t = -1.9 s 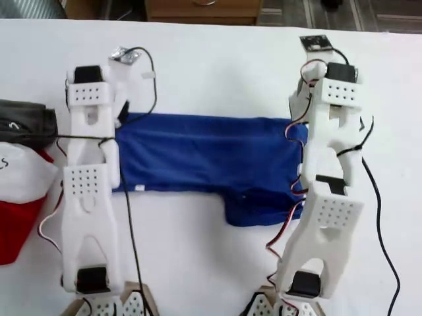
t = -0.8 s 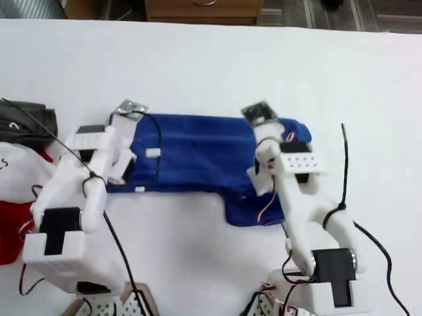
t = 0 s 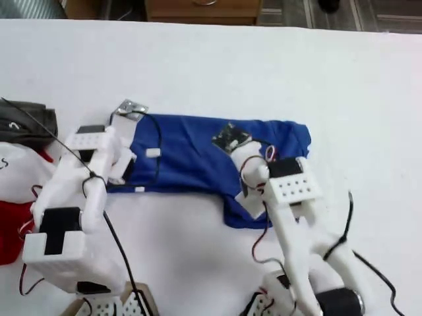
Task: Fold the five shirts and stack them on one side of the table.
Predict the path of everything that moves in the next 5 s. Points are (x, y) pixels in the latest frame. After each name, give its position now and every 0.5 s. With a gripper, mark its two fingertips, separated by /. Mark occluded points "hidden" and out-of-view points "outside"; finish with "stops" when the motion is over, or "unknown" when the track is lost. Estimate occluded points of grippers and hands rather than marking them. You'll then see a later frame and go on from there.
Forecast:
blue shirt: (212, 163) (212, 163) (212, 163) (212, 163) (211, 161) (208, 156) (206, 152) stops
right gripper: (254, 213)/(274, 198) (252, 223)/(271, 207) (251, 231)/(267, 216) (252, 226)/(259, 220) (256, 206)/(261, 201) (254, 182)/(260, 177) (250, 161)/(256, 156) (252, 157)/(258, 152) (256, 157)/(262, 152) (260, 158)/(266, 153) (244, 141)/(251, 136)

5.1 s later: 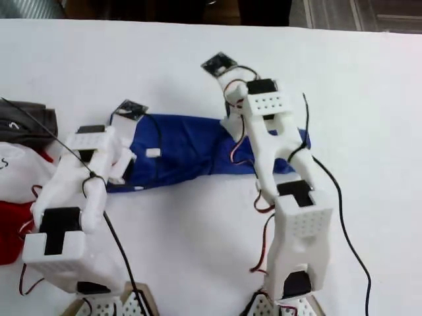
right gripper: (239, 137)/(247, 132) (239, 136)/(246, 130) (223, 145)/(230, 140) (254, 135)/(261, 130) (276, 155)/(283, 151) (296, 153)/(303, 149) (268, 150)/(275, 145) (268, 163)/(275, 159) (266, 165)/(273, 160) (262, 160)/(270, 155) (258, 154)/(266, 149)

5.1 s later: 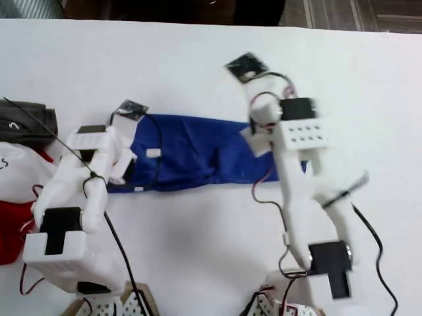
blue shirt: (205, 153) (205, 153) (205, 153) (205, 153) (205, 153) (204, 152) (195, 152) (185, 152) (191, 152) (204, 152) (223, 152)
left gripper: (121, 174)/(111, 170) (126, 159)/(114, 155) (119, 150)/(99, 149) (116, 150)/(92, 152) (119, 151)/(94, 154) (118, 152)/(100, 154) (108, 152)/(100, 153) (107, 149)/(99, 149) (132, 139)/(125, 138) (174, 139)/(167, 136) (226, 146)/(220, 142)
right gripper: (257, 153)/(266, 147) (292, 178)/(301, 174) (302, 199)/(311, 196) (301, 206)/(311, 203) (301, 207)/(311, 204) (301, 207)/(311, 205) (298, 211)/(308, 209) (294, 219)/(304, 217) (292, 222)/(301, 221) (294, 223)/(303, 223) (299, 222)/(308, 223)

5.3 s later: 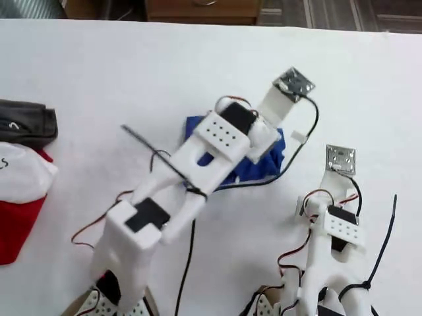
left gripper: (257, 150)/(251, 145) (218, 127)/(207, 121) (179, 105)/(163, 98) (92, 99)/(75, 99) (87, 193)/(73, 195) (94, 224)/(80, 226) (97, 227)/(83, 229) stops
right gripper: (302, 221)/(311, 223) (302, 221)/(311, 223) (302, 221)/(311, 223) (299, 221)/(309, 222) (299, 200)/(309, 200) (256, 173)/(266, 169) (232, 159)/(240, 154) (240, 161)/(248, 157) (250, 164)/(258, 160) (241, 165)/(248, 160) (251, 173)/(259, 169)

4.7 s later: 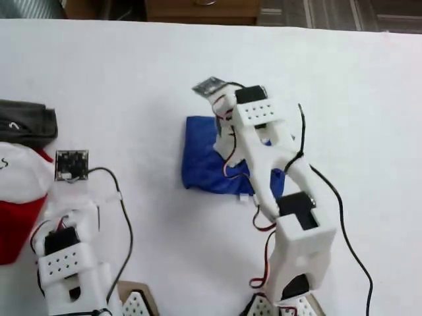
right gripper: (232, 164)/(239, 159) (264, 178)/(272, 175) (241, 161)/(249, 157) (247, 184)/(255, 180) (255, 169)/(263, 166) (263, 134)/(272, 131) (269, 135)/(282, 134) (270, 135)/(283, 134) (270, 135)/(280, 134) (271, 132)/(281, 130) (271, 120)/(283, 117)

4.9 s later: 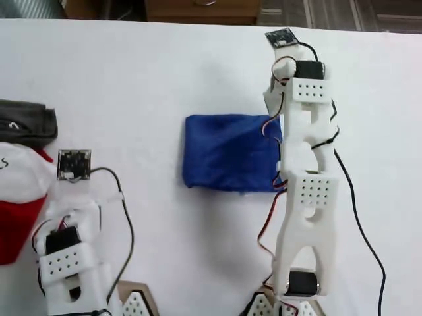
blue shirt: (234, 153) (234, 153) (234, 153) (234, 153) (234, 154) (234, 155) (234, 155) (234, 155) (237, 153) (256, 144) (295, 123)
right gripper: (274, 118)/(286, 116) (250, 128)/(261, 124) (220, 150)/(229, 144) (211, 173)/(221, 165) (219, 171)/(230, 164) (243, 161)/(262, 158) (255, 145)/(278, 145) (257, 152)/(277, 152) (264, 150)/(276, 149) (283, 140)/(292, 139) (320, 124)/(328, 125)

